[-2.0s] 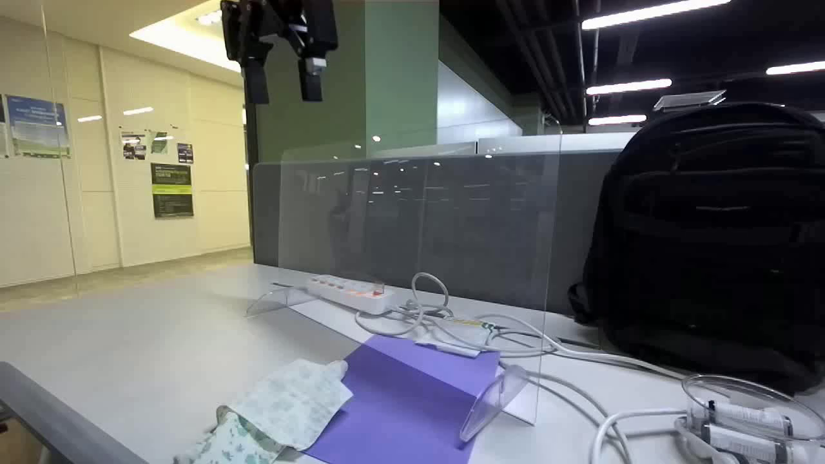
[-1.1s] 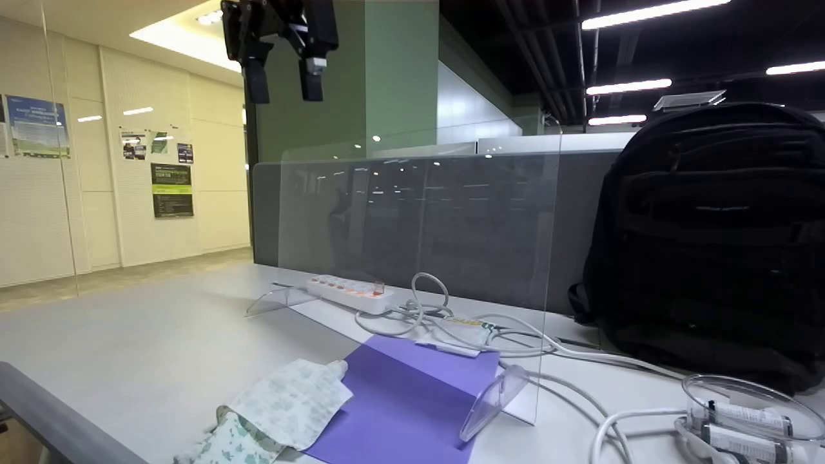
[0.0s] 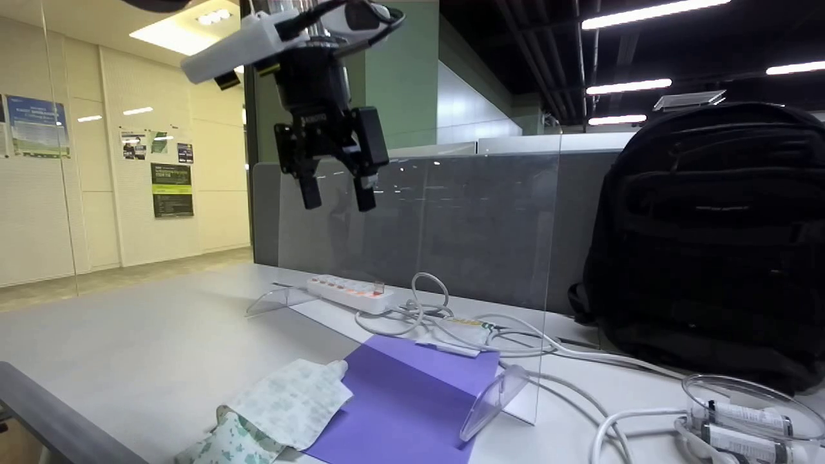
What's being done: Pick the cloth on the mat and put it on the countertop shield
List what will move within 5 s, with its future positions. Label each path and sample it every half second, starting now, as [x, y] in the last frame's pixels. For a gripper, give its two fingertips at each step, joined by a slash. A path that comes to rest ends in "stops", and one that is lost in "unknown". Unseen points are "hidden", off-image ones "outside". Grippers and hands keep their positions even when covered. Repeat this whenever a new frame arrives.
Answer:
gripper: [367, 207]/[316, 206] [367, 230]/[317, 227] [346, 253]/[294, 245] [313, 310]/[256, 294] [322, 345]/[261, 330] [344, 360]/[285, 351] [356, 380]/[296, 371] [353, 394]/[293, 384] [340, 399]/[287, 393] [324, 404]/[303, 402] [310, 395]/[309, 395]

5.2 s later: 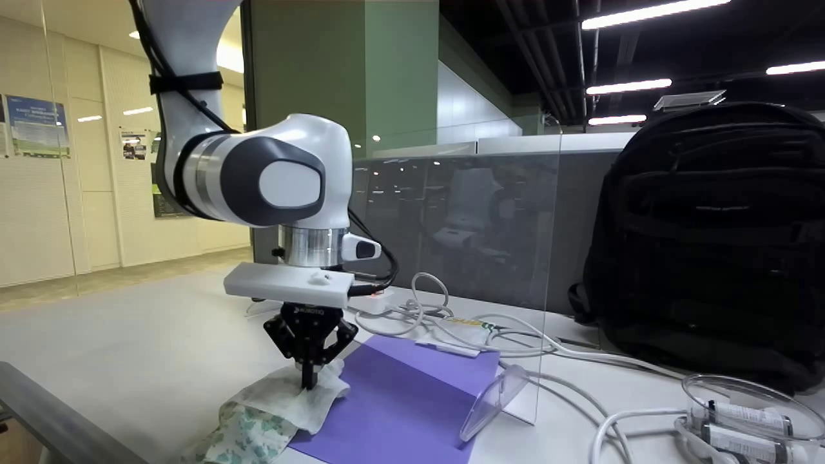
white cloth with green leaf pattern: [268, 415] [263, 400] [270, 342] [280, 301] [290, 285] [291, 255] [290, 219] [294, 177] [309, 137] [320, 130] [340, 133]
gripper: [311, 386]/[310, 386] [284, 341]/[283, 341] [268, 251]/[267, 251] [272, 199]/[271, 199] [288, 196]/[288, 196] [300, 170]/[299, 170] [304, 137]/[304, 137] [308, 102]/[307, 102] [332, 55]/[332, 56] [343, 58]/[343, 58] [389, 65]/[388, 65]

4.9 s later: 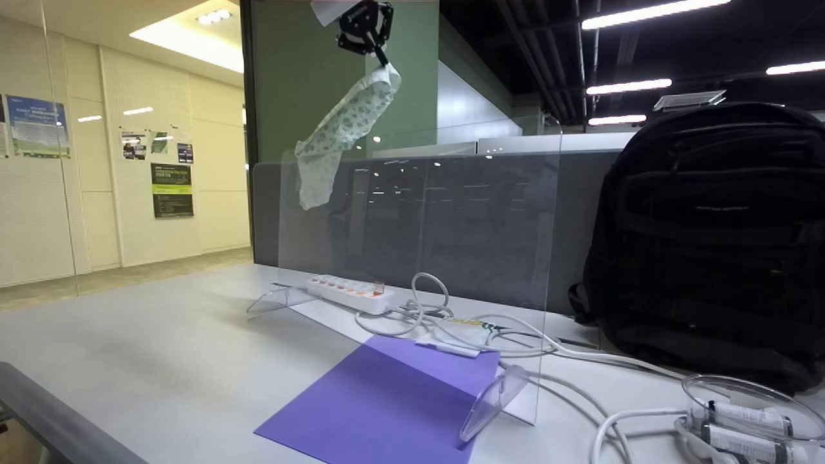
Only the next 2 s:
white cloth with green leaf pattern: [339, 131] [346, 146] [354, 154] [362, 160] [360, 169]
gripper: [385, 63]/[385, 63] [396, 81]/[396, 81] [413, 89]/[412, 89] [428, 109]/[428, 109] [419, 131]/[418, 131]

